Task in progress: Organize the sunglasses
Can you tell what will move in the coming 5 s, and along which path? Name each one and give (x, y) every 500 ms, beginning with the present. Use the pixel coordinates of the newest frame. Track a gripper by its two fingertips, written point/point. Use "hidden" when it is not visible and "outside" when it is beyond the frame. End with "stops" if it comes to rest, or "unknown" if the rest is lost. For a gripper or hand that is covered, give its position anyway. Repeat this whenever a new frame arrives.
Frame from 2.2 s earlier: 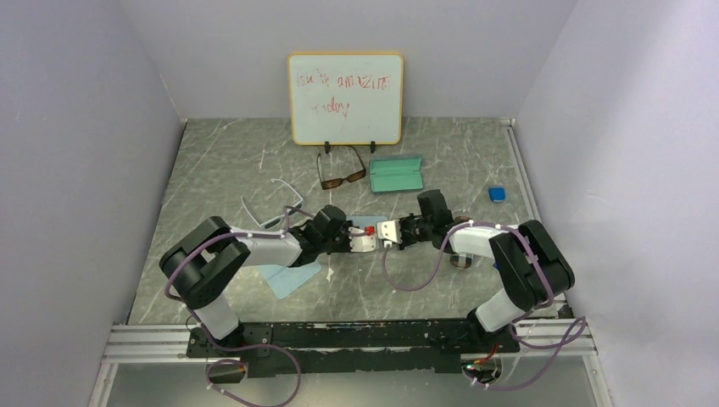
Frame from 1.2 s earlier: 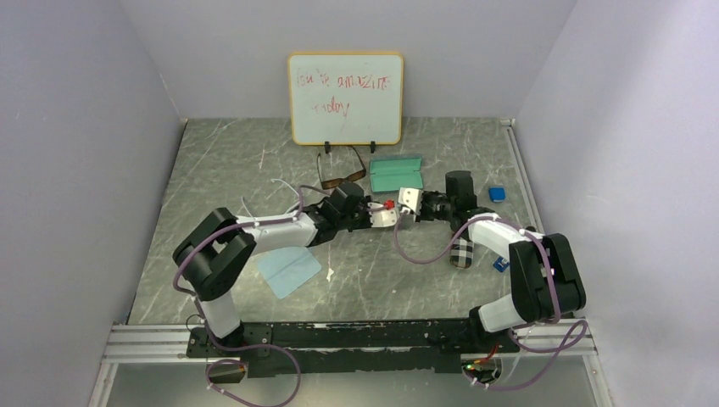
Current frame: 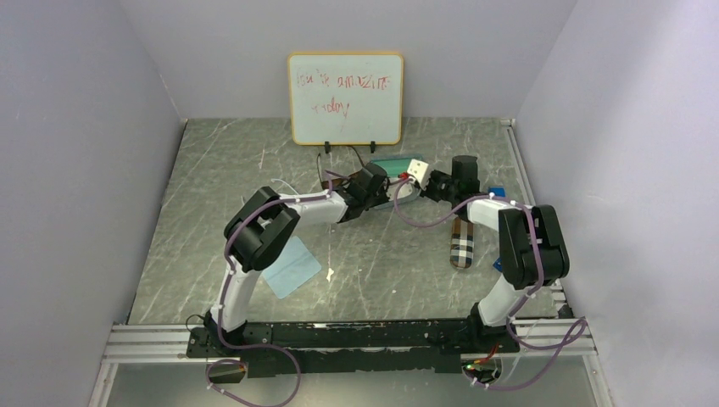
robot's left gripper: (375, 190)/(375, 190) (376, 189)/(376, 189) (379, 191)/(379, 191) (381, 185)/(381, 185) (379, 183)/(379, 183) (378, 183)/(378, 183) (379, 175)/(379, 175) (378, 179)/(378, 179) (378, 176)/(378, 176) (376, 176)/(378, 179) (373, 173)/(379, 183)

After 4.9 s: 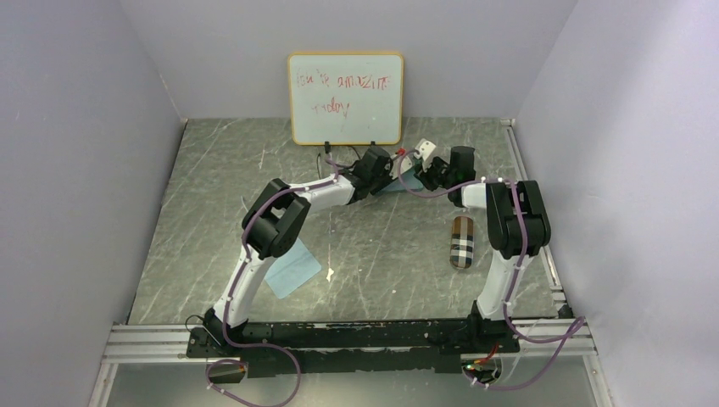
brown sunglasses: (342, 173) (342, 173) (342, 173) (342, 173) (342, 173) (342, 173) (342, 173) (339, 170) (344, 190) (352, 211) (360, 219)
robot's left gripper: (374, 173)/(379, 182) (356, 157)/(372, 180) (334, 154)/(350, 178) (342, 164)/(352, 183) (341, 171)/(347, 184) (342, 176)/(345, 182) (345, 181)/(345, 181) (343, 168)/(344, 169) (350, 195)/(350, 195) (357, 223)/(358, 223) (366, 227)/(366, 227)
robot's right gripper: (414, 175)/(417, 171) (417, 165)/(421, 161) (416, 165)/(422, 158) (414, 185)/(422, 172) (415, 186)/(423, 173) (415, 188)/(422, 175) (415, 188)/(422, 175) (409, 213)/(417, 181) (397, 229)/(396, 196) (390, 229)/(389, 199) (385, 243)/(381, 213)

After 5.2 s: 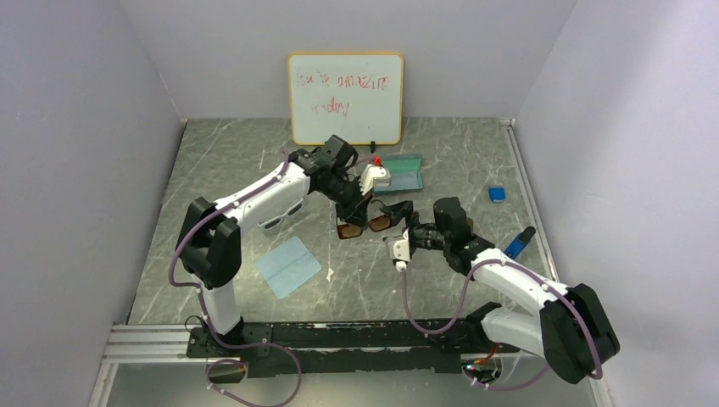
brown sunglasses: (363, 221) (365, 224) (366, 228) (368, 221) (370, 213) (371, 208) (368, 211) (366, 218) (366, 213) (366, 214) (365, 232)
robot's left gripper: (367, 227)/(367, 227) (369, 230)/(369, 230) (367, 225)/(369, 234) (327, 165)/(341, 188) (317, 186)/(334, 206) (332, 193)/(346, 210) (350, 197)/(359, 214) (358, 204)/(362, 220) (359, 201)/(362, 217) (327, 165)/(343, 179) (347, 187)/(360, 202)
robot's right gripper: (383, 239)/(379, 210) (381, 231)/(379, 212) (382, 234)/(379, 219) (384, 223)/(383, 207) (388, 213)/(388, 196) (387, 214)/(388, 197) (384, 217)/(385, 200) (381, 224)/(381, 207) (379, 222)/(379, 204) (384, 217)/(382, 198) (381, 235)/(375, 215)

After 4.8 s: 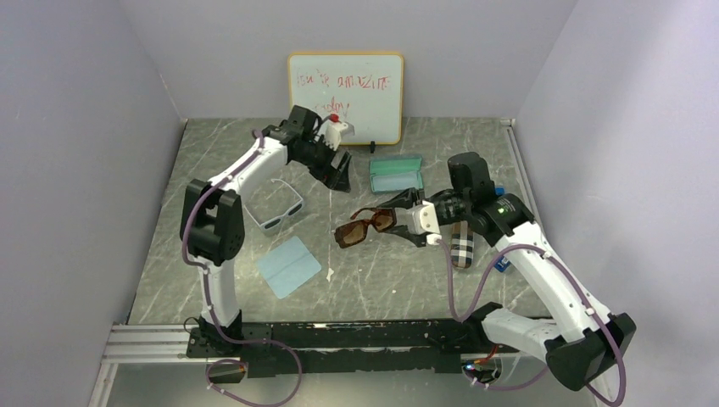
brown sunglasses: (366, 226) (364, 243) (365, 245) (365, 233) (361, 234) (363, 221) (368, 198) (374, 176) (371, 164) (372, 163) (369, 171)
robot's left gripper: (335, 177)/(350, 190) (365, 200)/(374, 216) (370, 213)/(375, 228) (370, 216)/(374, 231) (370, 217)/(373, 232) (367, 212)/(371, 229) (362, 202)/(367, 217) (339, 169)/(347, 194) (341, 157)/(352, 179) (350, 150)/(363, 171) (353, 152)/(365, 170)
robot's right gripper: (382, 228)/(377, 209) (380, 242)/(374, 223) (381, 242)/(375, 224) (383, 230)/(377, 213) (378, 233)/(372, 216) (374, 231)/(369, 214) (370, 218)/(369, 199) (385, 194)/(388, 177) (382, 188)/(382, 178) (382, 187)/(382, 180) (377, 196)/(377, 188)

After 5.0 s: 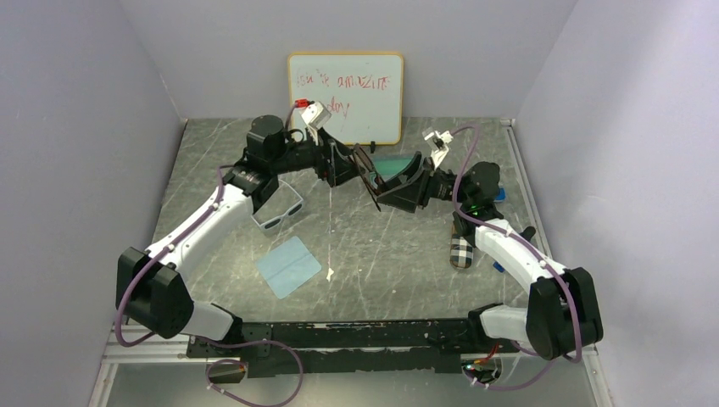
brown sunglasses: (368, 172) (368, 173) (379, 157) (380, 155) (380, 159) (380, 159) (373, 160) stops
robot's left gripper: (353, 152)/(365, 170) (354, 151)/(365, 167) (347, 157)/(360, 174) (359, 166)/(371, 184) (367, 169)/(375, 187) (370, 172)/(377, 187) (356, 162)/(368, 175) (347, 158)/(357, 165) (349, 162)/(349, 162) (354, 166)/(354, 166) (361, 166)/(364, 169)

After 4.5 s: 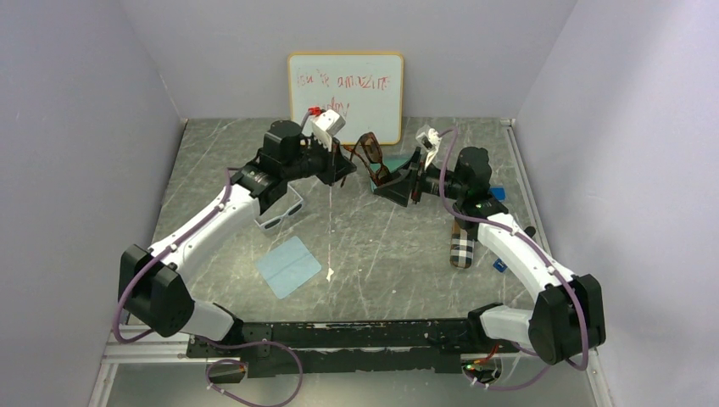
brown sunglasses: (370, 159) (372, 157) (374, 155) (374, 157) (371, 164) (369, 176) (369, 196) (369, 216) (369, 225) stops
robot's left gripper: (355, 166)/(355, 166) (360, 165)/(365, 169) (336, 127)/(347, 137) (343, 127)/(360, 139) (332, 146)/(349, 158) (322, 154)/(339, 165) (319, 152)/(339, 172) (337, 175)/(351, 196) (345, 182)/(359, 203) (360, 200)/(369, 222) (363, 200)/(371, 223)
robot's right gripper: (375, 189)/(380, 179) (375, 187)/(380, 177) (377, 186)/(382, 177) (377, 186)/(382, 177) (378, 186)/(381, 178) (384, 172)/(384, 172) (382, 189)/(382, 188) (382, 231)/(381, 230) stops

